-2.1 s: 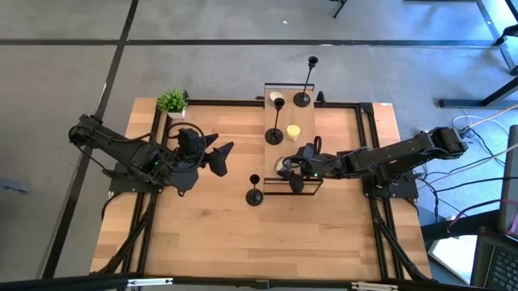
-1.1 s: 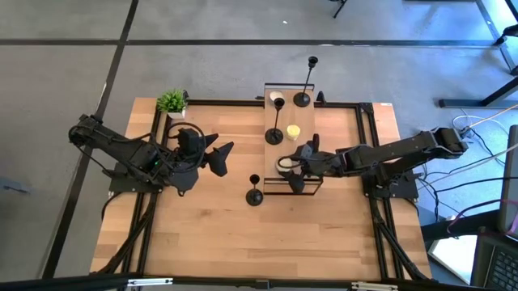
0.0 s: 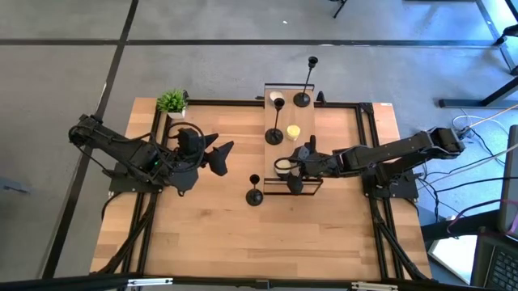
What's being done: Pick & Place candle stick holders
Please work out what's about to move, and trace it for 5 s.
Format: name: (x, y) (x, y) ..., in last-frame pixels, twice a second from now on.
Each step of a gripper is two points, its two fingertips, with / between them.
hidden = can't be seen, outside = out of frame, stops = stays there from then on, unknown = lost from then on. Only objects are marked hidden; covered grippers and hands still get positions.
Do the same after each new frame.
robot's left gripper: (219, 135)/(234, 142) (219, 136)/(234, 143) (220, 136)/(234, 143) (222, 139)/(235, 146) (222, 142)/(234, 150) (222, 141)/(234, 149) (221, 141)/(233, 149) (220, 138)/(231, 147) (219, 136)/(231, 146) (222, 142)/(235, 153) (222, 142)/(235, 153)
robot's right gripper: (277, 175)/(284, 161) (277, 174)/(285, 160) (277, 173)/(286, 159) (276, 176)/(283, 163) (276, 171)/(286, 157) (274, 169)/(285, 155) (271, 158)/(283, 141) (284, 161)/(287, 150) (288, 181)/(288, 181) (282, 171)/(282, 171) (282, 165)/(282, 165)

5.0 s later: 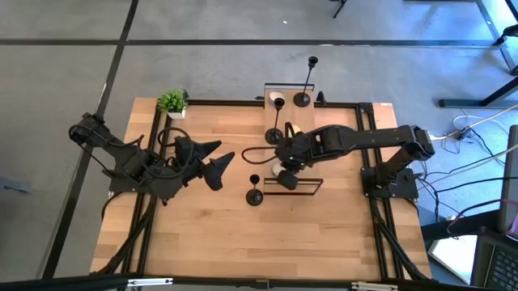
robot's left gripper: (222, 142)/(235, 153) (222, 142)/(235, 153) (222, 142)/(235, 153) (223, 143)/(235, 154) (223, 143)/(235, 154) (223, 143)/(235, 154) (229, 154)/(239, 167) (232, 164)/(240, 178) (233, 167)/(240, 181) (233, 170)/(240, 183) (233, 172)/(240, 184)
robot's right gripper: (282, 165)/(282, 165) (282, 164)/(282, 164) (281, 165)/(281, 165) (279, 162)/(279, 162) (279, 160)/(279, 160) (273, 149)/(273, 149) (268, 148)/(268, 148) (284, 170)/(284, 170) (307, 191)/(307, 191) (309, 224)/(309, 224) (293, 234)/(293, 234)

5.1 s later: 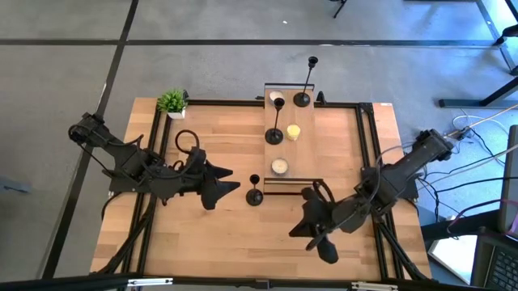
black candlestick holder: (254, 192) (254, 192) (254, 192) (254, 192) (254, 192) (254, 192) (254, 192) (257, 199) (288, 178) (310, 180) (324, 182)
robot's left gripper: (234, 172)/(241, 184) (227, 175)/(237, 187) (230, 169)/(244, 176) (244, 187)/(259, 192) (241, 196)/(256, 199) (245, 184)/(261, 186) (250, 185)/(255, 186) (255, 194)/(256, 194) (283, 170)/(283, 171) (308, 171)/(308, 171) (323, 175)/(323, 175)
robot's right gripper: (290, 235)/(290, 235) (295, 235)/(295, 235) (328, 217)/(328, 217) (353, 206)/(353, 206) (358, 197)/(355, 193) (361, 196)/(354, 187) (361, 198)/(354, 188) (361, 198)/(354, 188) (360, 193)/(352, 185) (357, 200)/(348, 193) (344, 200)/(336, 195)

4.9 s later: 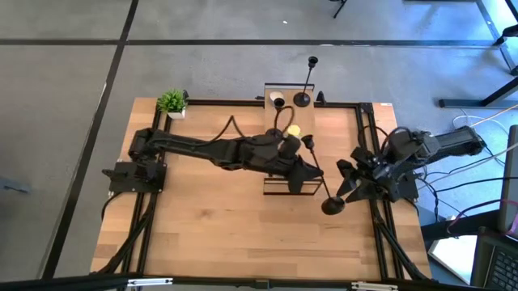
black candlestick holder: (323, 181) (328, 186) (330, 186) (330, 184) (332, 185) (334, 186) (333, 183) (326, 173) (318, 163) (313, 155) (310, 155)
robot's left gripper: (322, 173)/(322, 173) (327, 178)/(327, 178) (329, 181)/(329, 182) (330, 173)/(330, 173) (332, 177)/(332, 177) (333, 176)/(333, 177) (333, 174)/(334, 177) (317, 173)/(321, 178) (267, 155)/(276, 161) (257, 162)/(266, 168) (260, 161)/(269, 167)
robot's right gripper: (346, 202)/(337, 196) (340, 196)/(332, 190) (337, 193)/(329, 188) (336, 193)/(329, 188) (335, 194)/(331, 192) (334, 193)/(331, 191) (333, 192)/(332, 191) (318, 169)/(317, 168) (312, 151)/(313, 150) stops

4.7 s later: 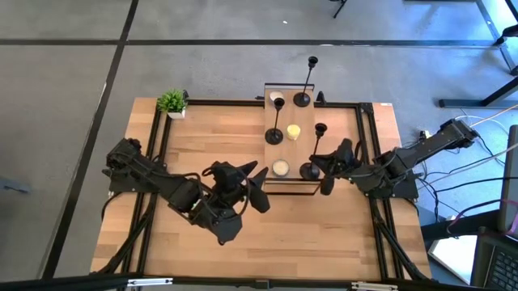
robot's left gripper: (257, 161)/(267, 167) (261, 163)/(270, 169) (260, 167)/(269, 173) (260, 168)/(269, 174) (260, 169)/(269, 175) (261, 170)/(270, 176) stops
robot's right gripper: (310, 158)/(310, 157) (305, 158)/(305, 157) (304, 157)/(304, 157) (305, 155)/(305, 155) (301, 158)/(302, 157) (302, 159)/(303, 158) (305, 160)/(306, 159) (305, 160)/(306, 160) (305, 161)/(306, 161) (303, 167)/(305, 165) (303, 168)/(306, 163)

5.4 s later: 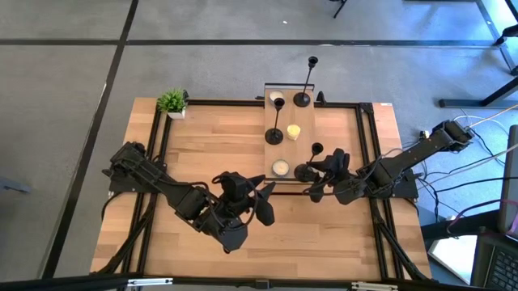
robot's left gripper: (266, 176)/(275, 182) (265, 175)/(275, 182) (265, 175)/(274, 181) (267, 179)/(276, 186) (267, 192)/(275, 198) (252, 208)/(261, 212) (248, 194)/(248, 194) (236, 192)/(236, 192) (246, 191)/(246, 191) (254, 182)/(254, 182) (259, 178)/(259, 178)
robot's right gripper: (302, 169)/(306, 163) (303, 172)/(307, 166) (308, 171)/(312, 165) (318, 194)/(319, 186) (329, 211)/(329, 204) (328, 222)/(329, 215) (321, 208)/(321, 208) (320, 207)/(320, 207) (315, 210)/(315, 210) (313, 207)/(313, 207) (312, 202)/(312, 202)

